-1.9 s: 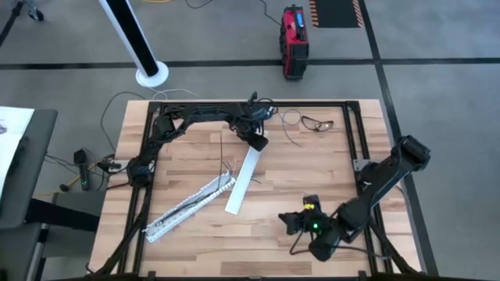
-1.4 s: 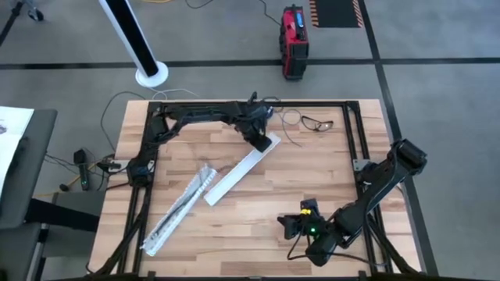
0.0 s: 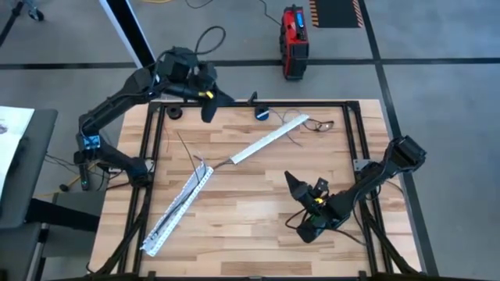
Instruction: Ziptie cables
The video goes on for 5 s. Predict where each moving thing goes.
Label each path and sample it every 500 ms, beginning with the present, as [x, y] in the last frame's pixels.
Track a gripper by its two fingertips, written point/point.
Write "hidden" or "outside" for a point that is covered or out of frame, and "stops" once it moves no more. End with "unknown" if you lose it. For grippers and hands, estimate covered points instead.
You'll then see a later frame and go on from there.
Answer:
flat white duct cover: [270, 139] [270, 139] [269, 139] [269, 139] [269, 139] [269, 138] [267, 139] [256, 145] [252, 147] stops
left gripper: [235, 101]/[234, 103] [234, 113]/[233, 115] [233, 125]/[232, 127] [235, 134]/[233, 137] [244, 135]/[243, 138] [254, 136]/[252, 138] [262, 138]/[260, 140] [263, 145]/[262, 148] [264, 148]/[262, 150] stops
right gripper: [284, 173]/[287, 171] [280, 145]/[281, 143] [277, 118]/[276, 116] [275, 97]/[273, 95] [285, 103]/[283, 101] [295, 110]/[292, 108] [300, 117]/[297, 115] [286, 127]/[283, 125] [275, 126]/[272, 125] [265, 119]/[262, 116] [260, 118]/[257, 115]

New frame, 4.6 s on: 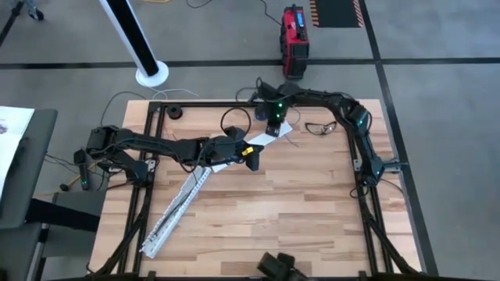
flat white duct cover: [252, 147] [252, 147] [249, 161] [247, 175] [247, 182] [247, 182] [247, 182] [247, 182] [247, 182] [246, 188] [244, 195]
white slotted duct with wires: [177, 211] [177, 211] [174, 215] [171, 219] stops
left gripper: [264, 147]/[262, 149] [263, 151]/[262, 153] [263, 154]/[261, 156] [262, 157]/[261, 159] [258, 164]/[257, 166] [253, 164]/[252, 166] [247, 164]/[246, 166] [238, 173]/[237, 176] [211, 178]/[209, 180] [209, 184]/[208, 187] [215, 191]/[214, 194]
right gripper: [263, 117]/[260, 115] [259, 118]/[256, 116] [257, 138]/[254, 135] [256, 158]/[252, 154] [277, 155]/[273, 150] [297, 159]/[296, 155] [295, 166]/[296, 161] [266, 167]/[268, 158] [239, 176]/[241, 165] [233, 184]/[235, 173] [232, 192]/[233, 181]

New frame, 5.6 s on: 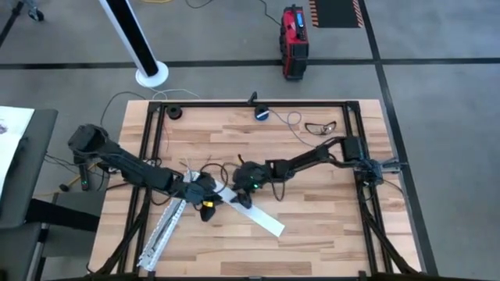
flat white duct cover: [242, 204] [242, 204] [247, 201] [253, 187] stops
left gripper: [223, 200]/[221, 202] [240, 219]/[239, 221] [257, 219]/[255, 221] [275, 197]/[273, 200] [274, 176]/[272, 179] [253, 183]/[252, 185] [256, 180]/[255, 182] [266, 179]/[265, 182] [268, 172]/[268, 175] [268, 165]/[269, 168] [273, 166]/[274, 170]
right gripper: [230, 201]/[231, 190] [274, 201]/[280, 189] [289, 207]/[296, 196] [293, 213]/[301, 202] [284, 199]/[293, 189] [256, 213]/[256, 199] [256, 198]/[255, 185] [260, 190]/[259, 177] [254, 184]/[252, 169] [249, 180]/[246, 164] [254, 188]/[248, 169]

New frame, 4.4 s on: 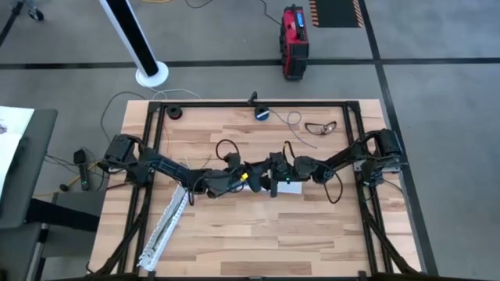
left gripper: [267, 165]/[268, 168] [272, 166]/[273, 169] [272, 166]/[273, 169] [250, 161]/[251, 164] [224, 158]/[225, 160] [224, 161]/[224, 164] [222, 167]/[223, 169] [220, 175]/[222, 179] [217, 184]/[220, 188] stops
right gripper: [248, 179]/[245, 162] [253, 186]/[248, 168] [258, 193]/[249, 176] [260, 197]/[248, 184] [256, 197]/[245, 184] [250, 189]/[242, 177] [245, 179]/[241, 168] [244, 167]/[245, 154] [242, 155]/[249, 140] [236, 162]/[244, 146] [230, 174]/[236, 156]

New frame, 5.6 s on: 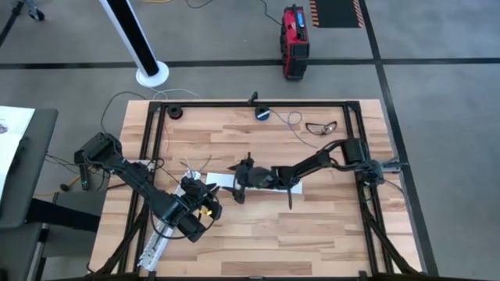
flat white duct cover: [254, 183] [254, 183] [254, 183] [254, 183] [254, 184] [255, 184] [258, 183] [264, 173] [269, 167] [272, 166] [275, 165]
white slotted duct with wires: [170, 220] [170, 220] [170, 220] [170, 220] [170, 220] [170, 220] [170, 220] [170, 220] [173, 222] [179, 225] [185, 228]
left gripper: [216, 183]/[220, 187] [216, 184]/[220, 188] [216, 184]/[220, 188] [216, 184]/[220, 188] [216, 184]/[220, 188] [217, 184]/[221, 188] [214, 179]/[217, 183] [199, 178]/[202, 182] [195, 181]/[197, 185] [201, 189]/[201, 193] [205, 198]/[204, 201]
right gripper: [223, 187]/[227, 168] [225, 191]/[230, 172] [225, 190]/[230, 173] [225, 189]/[230, 173] [226, 187]/[230, 173] [227, 187]/[230, 173] [230, 187]/[233, 173] [235, 177]/[238, 162] [238, 172]/[241, 156] [241, 172]/[243, 156] [243, 171]/[246, 155]

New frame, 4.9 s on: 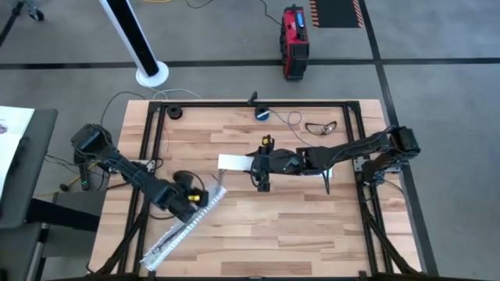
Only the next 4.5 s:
flat white duct cover: [275, 165] [278, 160] [281, 155] [284, 152] [285, 153] [286, 151] [287, 157] [290, 165] [291, 172] [291, 171]
white slotted duct with wires: [184, 227] [190, 230] [196, 234] [199, 236] [199, 233] [198, 228] [214, 212] [229, 195] [226, 192] [230, 194]
left gripper: [205, 196]/[204, 199] [204, 208]/[202, 211] [202, 220]/[200, 222] [190, 247]/[187, 249] [169, 269]/[166, 271] [178, 252]/[174, 254] [203, 232]/[201, 235] [220, 212]/[218, 216] [212, 206]/[211, 209] [218, 205]/[216, 208]
right gripper: [243, 172]/[245, 155] [246, 166]/[248, 149] [249, 160]/[251, 143] [251, 158]/[253, 141] [252, 159]/[254, 142] [253, 157]/[255, 140] [257, 164]/[258, 147] [260, 173]/[260, 156] [262, 181]/[262, 163] [262, 180]/[262, 162]

